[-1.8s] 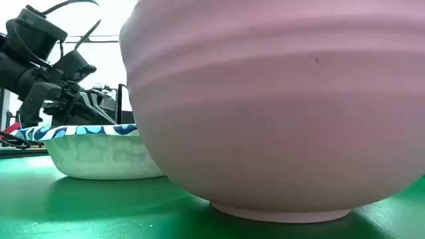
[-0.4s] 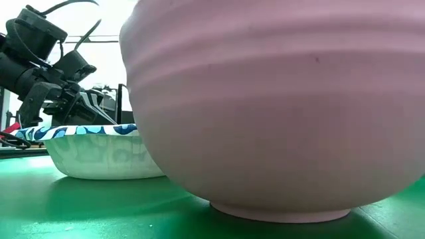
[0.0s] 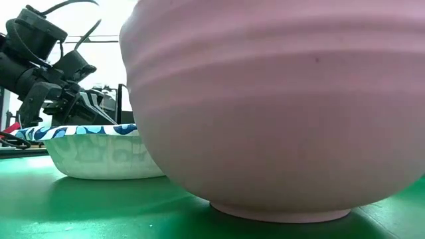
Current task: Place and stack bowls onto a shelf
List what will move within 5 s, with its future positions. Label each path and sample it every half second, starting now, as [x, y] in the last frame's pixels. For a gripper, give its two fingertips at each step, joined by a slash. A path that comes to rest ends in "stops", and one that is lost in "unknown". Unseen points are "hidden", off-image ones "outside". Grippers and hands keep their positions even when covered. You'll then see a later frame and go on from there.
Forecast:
pink bowl: [284, 98] [284, 98] [284, 98] [284, 98] [284, 98] [284, 98] [284, 98] [284, 98] [280, 96] [207, 80] [212, 3]
robot's left gripper: [115, 127]/[115, 127] [115, 127]/[115, 127] [115, 127]/[115, 127] [130, 84]/[130, 84] [134, 26]/[134, 26] outside [187, 10]/[187, 10] [207, 66]/[206, 50] [210, 113]/[211, 97] [208, 112]/[208, 111] [215, 7]/[215, 6]
robot's right gripper: [328, 71]/[327, 72] [328, 71]/[327, 72] [328, 71]/[327, 72] [323, 60]/[323, 62] [309, 34]/[308, 36] outside outside stops

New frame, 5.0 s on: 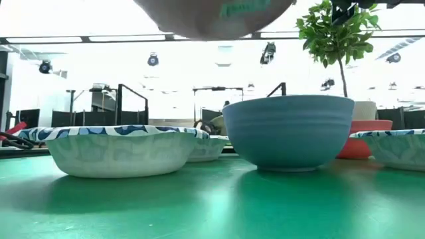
pink bowl: [212, 3] [203, 72] [192, 109] [187, 120] [185, 122] [182, 123] [176, 123] stops
robot's left gripper: [215, 7]/[215, 6] [191, 69]/[191, 69] [178, 103]/[178, 103] [172, 112]/[174, 112] [174, 100]/[178, 100] [185, 115]/[185, 115] [156, 122]/[156, 122] [164, 103]/[164, 103] [189, 20]/[189, 20] outside outside
robot's right gripper: outside outside outside outside outside outside outside outside [280, 14]/[280, 16] [247, 19]/[248, 21] [264, 59]/[265, 59]

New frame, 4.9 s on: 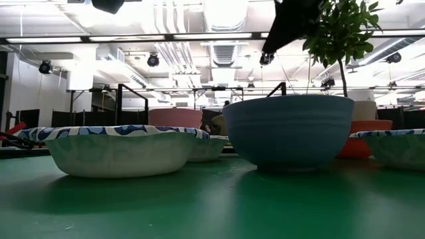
robot's left gripper: outside outside [110, 5]/[110, 5] [106, 19]/[106, 19] [115, 20]/[115, 20] [121, 12]/[121, 12] [120, 7]/[120, 7] stops
robot's right gripper: [265, 54]/[266, 55] [258, 61]/[258, 61] [240, 48]/[241, 49] [233, 53]/[236, 56] [220, 62]/[229, 68] [226, 71]/[237, 81] [271, 99]/[277, 100] [261, 118]/[269, 117] [260, 125]/[268, 124] [259, 125]/[269, 124] [258, 124]/[265, 124]

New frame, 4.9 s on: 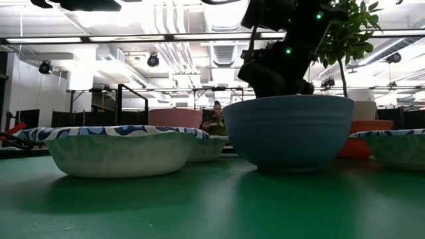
teal bowl: hidden hidden hidden [241, 87] [212, 66] [191, 80] [178, 94] [172, 100] [169, 103] [170, 105] [171, 108]
robot's right gripper: [258, 125]/[266, 124] [259, 124]/[262, 124] [258, 113]/[258, 113] [226, 59]/[226, 59] [199, 48]/[199, 48] [178, 68]/[178, 68] [164, 85]/[164, 85] [164, 86]/[165, 85] [163, 79]/[168, 78] [156, 76]/[158, 77] [156, 87]/[156, 87]

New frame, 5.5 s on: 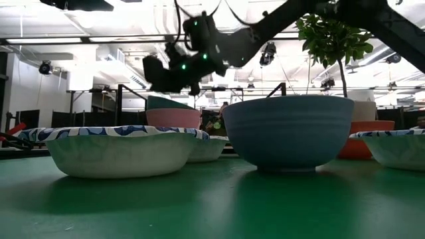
robot's left gripper: [114, 8]/[114, 8] [113, 10]/[113, 10] outside [161, 29]/[161, 29] [160, 93]/[160, 93] [157, 96]/[157, 96] [156, 105]/[156, 105] [153, 94]/[153, 94] [160, 55]/[160, 55] [148, 81]/[146, 80] [189, 118]/[185, 119]
robot's right gripper: [153, 91]/[153, 91] [155, 86]/[155, 86] [178, 30]/[178, 30] [227, 29]/[227, 29] [233, 42]/[233, 42] [234, 44]/[234, 44] [234, 45]/[234, 45] [237, 44]/[237, 44] [261, 40]/[261, 40] [280, 19]/[280, 19] [282, 22]/[282, 22]

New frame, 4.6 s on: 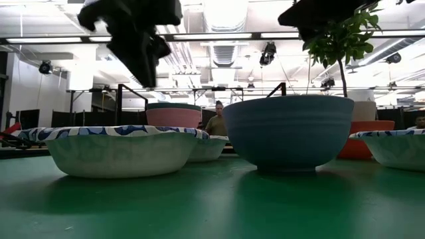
paper bowl with blue-patterned rim: [191, 148] [191, 148] [195, 143] [202, 135] [232, 93] [235, 114] [236, 127] [236, 130] stops
robot's left gripper: [154, 88]/[150, 87] [191, 129]/[187, 130] [197, 146]/[195, 148] [195, 120]/[194, 120] [221, 84]/[221, 84] [233, 105]/[233, 105] [230, 103]/[230, 107] [229, 81]/[227, 80] [193, 23]/[190, 20] [154, 28]/[151, 25] [143, 51]/[141, 47]
robot's right gripper: [281, 21]/[281, 21] [282, 22]/[282, 22] [282, 22]/[282, 22] [282, 23]/[282, 23] [283, 25]/[283, 25] [283, 26]/[283, 26] [284, 27]/[284, 27] [279, 32]/[279, 32] [255, 70]/[255, 70] [246, 110]/[246, 110] [245, 113]/[245, 113]

